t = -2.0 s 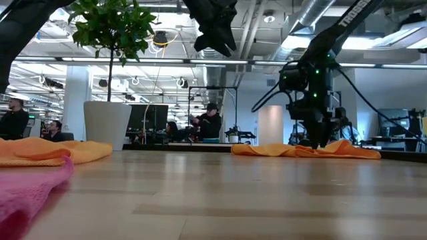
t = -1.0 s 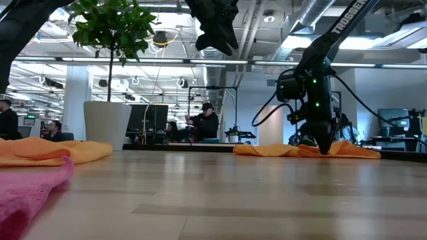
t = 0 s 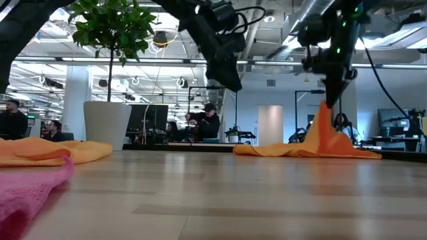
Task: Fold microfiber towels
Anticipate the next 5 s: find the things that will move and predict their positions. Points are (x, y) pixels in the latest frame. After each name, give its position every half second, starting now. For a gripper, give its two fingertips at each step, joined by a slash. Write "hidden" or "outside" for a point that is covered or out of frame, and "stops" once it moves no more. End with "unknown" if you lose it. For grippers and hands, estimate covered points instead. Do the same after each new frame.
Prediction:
orange microfiber towel: (314, 141) (309, 133) (309, 133) (307, 132) (305, 130) (302, 128) (302, 127) (302, 127) (302, 127) (302, 127) (294, 123)
robot's left gripper: (238, 92)/(241, 90) (248, 122)/(252, 121) (239, 133)/(245, 132) (244, 120)/(246, 118) (279, 94)/(284, 94) (288, 96)/(295, 96) (279, 110)/(286, 112) (270, 131)/(277, 134) (262, 139)/(268, 143) (265, 144)/(266, 144) (259, 125)/(259, 125)
robot's right gripper: (329, 105)/(330, 105) (318, 78)/(318, 78) (320, 79)/(320, 79) (313, 65)/(313, 65) stops

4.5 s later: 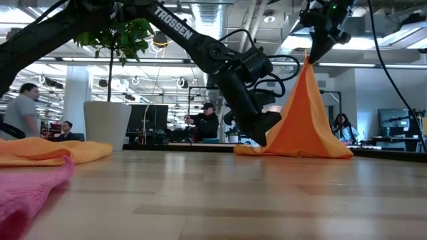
orange microfiber towel: (302, 127) (294, 123) (282, 117) (253, 96) (252, 101) (254, 110) (256, 120) (256, 130) (257, 138) (256, 138) (256, 151)
robot's left gripper: (265, 144)/(266, 144) (259, 125)/(259, 125) (227, 91)/(227, 91) (206, 59)/(206, 59) (204, 61)/(204, 61) (193, 66)/(193, 66) (180, 84)/(180, 84) (185, 105)/(185, 105) (191, 120)/(191, 120) (194, 118)/(194, 118) (191, 117)/(194, 118)
robot's right gripper: (311, 63)/(311, 63) (312, 63)/(312, 63) (308, 61)/(308, 62) (300, 41)/(300, 41) (315, 52)/(316, 53) (334, 72)/(334, 73) (350, 93)/(350, 94) (339, 116)/(339, 116) (328, 124)/(328, 124) (325, 123)/(325, 124) (322, 123)/(325, 123)

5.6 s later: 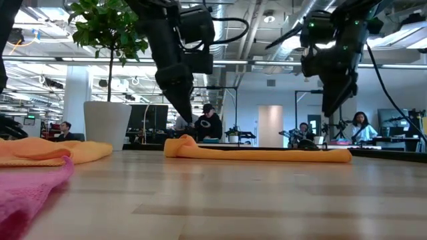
orange microfiber towel: (256, 154) (256, 154) (256, 154) (256, 154) (255, 154) (254, 154) (255, 151) (246, 149) (234, 146) (223, 143) (212, 139)
robot's left gripper: (190, 124)/(190, 124) (188, 135)/(186, 138) (175, 144)/(173, 148) (162, 148)/(162, 153) (176, 137)/(176, 140) (179, 134)/(180, 137) (178, 141)/(180, 144) (183, 143)/(187, 145) (187, 142)/(193, 143) (174, 118)/(179, 118) (156, 96)/(161, 95)
robot's right gripper: (325, 111)/(327, 116) (331, 118)/(326, 121) (335, 138)/(328, 140) (339, 155)/(332, 155) (340, 162)/(333, 161) (336, 161)/(335, 161) (325, 136)/(325, 136) (277, 109)/(277, 109) (254, 118)/(254, 118) (230, 95)/(230, 95) (210, 101)/(210, 101)

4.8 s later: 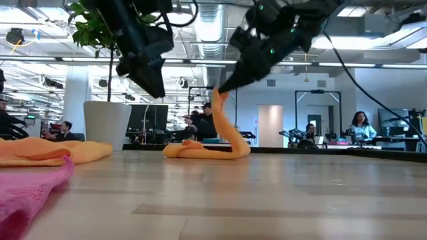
orange microfiber towel: (216, 139) (208, 140) (204, 142) (202, 143) (202, 143) (202, 143) (202, 143) (200, 144) (199, 144) (200, 144) (232, 146)
robot's right gripper: (219, 93)/(219, 93) (197, 105)/(197, 105) (204, 115)/(204, 114) (208, 106)/(207, 106) (245, 125)/(233, 123) (242, 141)/(230, 137) (245, 150)/(232, 145) (245, 158)/(233, 152) (241, 159)/(231, 154) (235, 156)/(235, 156) (258, 156)/(258, 156)

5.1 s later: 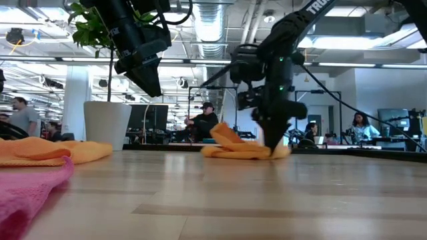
orange microfiber towel: (242, 147) (302, 146) (378, 130) (407, 128) (420, 124) (421, 120) hidden hidden hidden hidden hidden
robot's left gripper: (155, 97)/(159, 96) (168, 91)/(171, 89) (188, 77)/(190, 74) (190, 75)/(192, 73) (195, 70)/(196, 65) (195, 66)/(195, 60) (194, 58)/(192, 51) (192, 59)/(188, 52) (191, 59)/(188, 53) (191, 59)/(188, 53) (133, 94)/(133, 89)
robot's right gripper: (270, 155)/(270, 155) (315, 138)/(315, 138) (373, 94)/(373, 94) outside outside outside outside outside outside outside outside

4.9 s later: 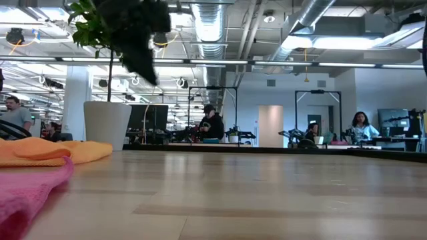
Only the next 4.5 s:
orange microfiber towel: (48, 153) (48, 153) (48, 153) (48, 153) (49, 153) (51, 152) (64, 150) (69, 151) (68, 155) (68, 155)
robot's left gripper: (156, 85)/(155, 80) (58, 113)/(60, 111) (41, 150)/(40, 148) (26, 151)/(16, 153) (24, 158)/(21, 159) (79, 129)/(79, 129) (172, 106)/(172, 106) (259, 115)/(259, 115) (228, 117)/(228, 117) (149, 58)/(149, 58)
robot's right gripper: outside outside outside/(380, 14) outside/(378, 15) outside/(378, 15) outside/(373, 17) outside/(350, 28) outside/(347, 31) outside/(354, 28) outside/(325, 27)

